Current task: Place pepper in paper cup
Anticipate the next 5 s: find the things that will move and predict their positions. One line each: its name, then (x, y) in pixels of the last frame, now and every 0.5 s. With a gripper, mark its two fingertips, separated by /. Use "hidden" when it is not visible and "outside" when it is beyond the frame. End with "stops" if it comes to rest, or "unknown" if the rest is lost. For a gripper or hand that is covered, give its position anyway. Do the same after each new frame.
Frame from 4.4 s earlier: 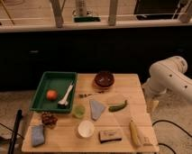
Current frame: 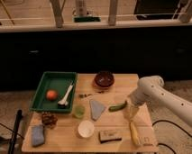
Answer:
green pepper: (118, 107) (118, 107) (118, 107) (118, 107) (117, 108) (115, 109) (113, 109) (111, 110) (108, 111) (106, 112) (104, 113)
robot's right gripper: (131, 117)/(129, 99) (130, 118)/(128, 101) (127, 119)/(124, 101) (125, 119)/(121, 102) (122, 115)/(119, 106) (120, 110)/(120, 109) (120, 107)/(120, 106) (120, 104)/(119, 103) (116, 106)/(116, 105) (114, 109)/(113, 108) (111, 111)/(110, 110)

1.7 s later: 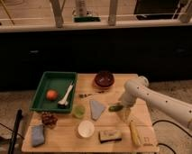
green pepper: (118, 107) (116, 108) (114, 109) (112, 110) (110, 111) (108, 112) (106, 113) (103, 114) (101, 115) (97, 118) (92, 120)
robot's right gripper: (124, 119)/(120, 103) (121, 113)/(120, 107) (120, 110)/(120, 109) (120, 105)/(120, 104) (119, 106)/(118, 105) (116, 107)/(116, 106) (113, 110)/(112, 109) (110, 112)/(109, 111) (105, 115)/(104, 114) (100, 118)/(100, 116) (96, 120)/(95, 118)

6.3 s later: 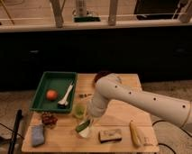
green pepper: (84, 125) (82, 129) (80, 130) (80, 131) (80, 130) (81, 129) (82, 129) (83, 130) (76, 136) (71, 136) (71, 136)
robot's right gripper: (88, 124)/(87, 123) (86, 127)/(85, 126) (84, 128)/(82, 127) (82, 129)/(81, 128) (83, 128)/(81, 128) (83, 128)/(82, 127) (89, 131)/(78, 125) (97, 133)/(74, 122) stops

